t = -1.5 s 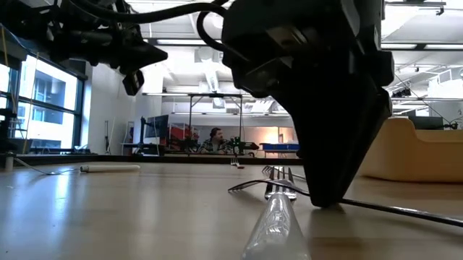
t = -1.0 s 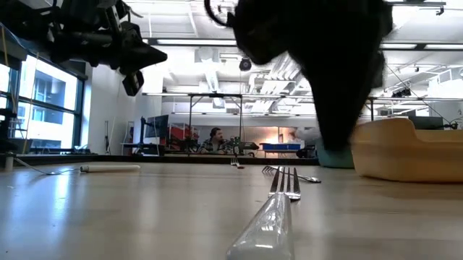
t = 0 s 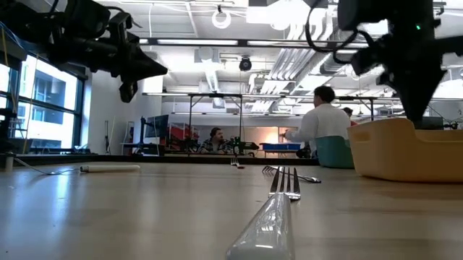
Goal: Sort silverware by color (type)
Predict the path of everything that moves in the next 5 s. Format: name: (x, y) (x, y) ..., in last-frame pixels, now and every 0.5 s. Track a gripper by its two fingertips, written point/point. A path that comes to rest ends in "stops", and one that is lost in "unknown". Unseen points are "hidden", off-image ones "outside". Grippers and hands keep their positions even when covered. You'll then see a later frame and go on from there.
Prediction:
small metal fork: (237, 164) (237, 164) (237, 164) (237, 164) (237, 164) (237, 164) (240, 165) (269, 143) (313, 107) (350, 135) hidden
robot's left gripper: (167, 72)/(167, 72) (161, 92)/(161, 92) (100, 74)/(100, 74) outside (54, 53)/(54, 53) (105, 33)/(105, 33) (106, 25)/(106, 25) (114, 19)/(114, 19) (119, 21)/(119, 21) (129, 30)/(129, 30) (140, 44)/(140, 44)
robot's right gripper: (415, 122)/(415, 122) (435, 155)/(433, 155) (382, 120)/(380, 121) (332, 85)/(332, 85) (253, 103)/(260, 109) (231, 151)/(243, 154) (244, 171)/(248, 171) (259, 146)/(260, 146) (322, 101)/(322, 101) (358, 136)/(358, 136) (364, 150)/(365, 149)

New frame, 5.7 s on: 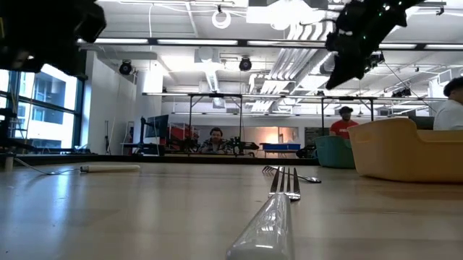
white-handled fork: (82, 169) (82, 169) (82, 169) (83, 169) (95, 159) (147, 92) (188, 35) (203, 6) hidden hidden hidden
robot's left gripper: (77, 78)/(77, 78) (74, 119)/(80, 115) (94, 138)/(101, 136) (75, 171)/(78, 173) (76, 172)/(76, 172) (146, 99)/(146, 99) (194, 16)/(194, 16) (193, 11)/(193, 11) (196, 17)/(194, 11) (191, 49)/(190, 42) (191, 54)/(191, 50)
robot's right gripper: (327, 89)/(328, 89) (306, 58)/(306, 58) (302, 54)/(302, 54) (300, 52)/(300, 52) (295, 43)/(295, 43) (274, 30)/(275, 32) outside/(216, 20) outside/(200, 1) outside outside outside

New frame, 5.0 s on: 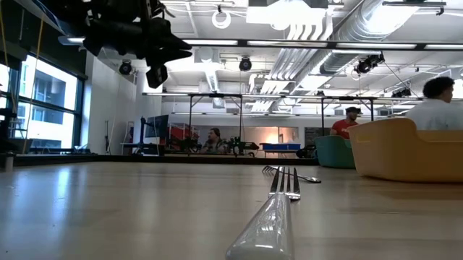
silver fork: (292, 175) (292, 175) (292, 175) (292, 175) (292, 175) (292, 175) (292, 175) (292, 173) (295, 156) (314, 88) (392, 83)
robot's left gripper: (191, 54)/(191, 50) (189, 63)/(189, 61) (188, 66)/(188, 65) (179, 78)/(179, 77) (170, 94)/(170, 93) (170, 84)/(170, 83) (170, 85)/(170, 84) stops
robot's right gripper: outside outside outside outside outside (227, 75)/(227, 76) (266, 136)/(280, 139) (270, 173)/(284, 174) (276, 175)/(277, 175) (303, 102)/(303, 102) (392, 63)/(392, 63)

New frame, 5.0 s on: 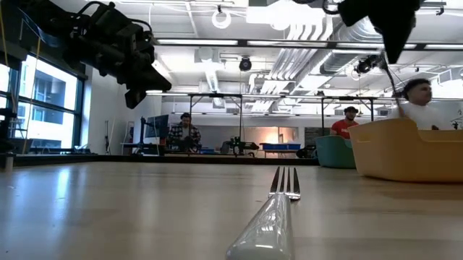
silver fork: (392, 83) hidden hidden hidden hidden hidden hidden hidden (376, 170) hidden hidden
robot's left gripper: (171, 88)/(171, 87) (172, 92)/(172, 91) (172, 92)/(172, 91) (171, 93)/(171, 92) (171, 93)/(171, 92) (170, 94)/(170, 94) (170, 95)/(170, 94) (167, 99)/(167, 98) stops
robot's right gripper: (392, 63)/(392, 63) (435, 100)/(435, 100) (403, 79)/(403, 79) (386, 100)/(392, 100) (398, 134)/(398, 134) (416, 167)/(416, 167) (350, 154)/(350, 154) (376, 143)/(374, 143) (385, 161)/(379, 160) (385, 177)/(379, 176) (383, 172)/(382, 172)

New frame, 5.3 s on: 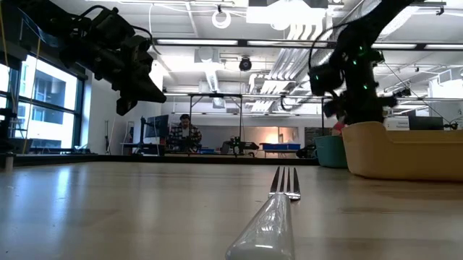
small metal fork: hidden hidden hidden hidden hidden hidden hidden hidden hidden (44, 119) (121, 80)
robot's left gripper: (165, 101)/(166, 100) (165, 101)/(166, 100) (165, 101)/(166, 100) (166, 102)/(166, 101) (154, 100)/(154, 100) (95, 95)/(95, 94) outside outside outside (17, 135)/(17, 135) (161, 67)/(161, 67)
robot's right gripper: (370, 154)/(370, 154) (373, 107)/(373, 107) (414, 150)/(414, 150) (408, 155)/(408, 155) (370, 121)/(370, 121) (311, 66)/(311, 66) (308, 67)/(308, 67) (309, 68)/(309, 68) (309, 68)/(309, 68) (302, 59)/(302, 59) (277, 43)/(277, 43)

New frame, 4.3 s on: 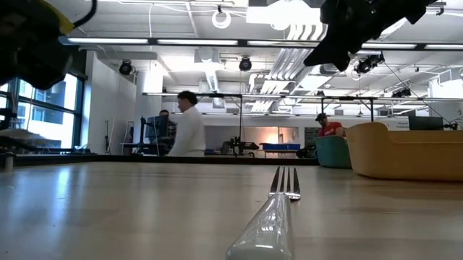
small metal fork: (13, 134) (90, 95) (167, 56) (201, 40) (206, 38) (229, 37) (321, 81) hidden hidden hidden hidden
robot's left gripper: outside (117, 90)/(117, 90) (189, 39)/(189, 39) (207, 31)/(207, 31) (208, 31)/(208, 31) (209, 36)/(208, 27) (209, 39)/(208, 30) (209, 42)/(208, 33) (209, 43)/(208, 34) (209, 49)/(208, 40) (186, 62)/(186, 62)
robot's right gripper: (305, 64)/(305, 64) (292, 45)/(292, 45) (247, 33)/(248, 38) (202, 32)/(206, 46) (196, 38)/(196, 39) (214, 33)/(214, 33) (303, 81)/(303, 81) (362, 134)/(362, 134) (360, 141)/(360, 141) (354, 141)/(356, 139) (321, 106)/(322, 107)

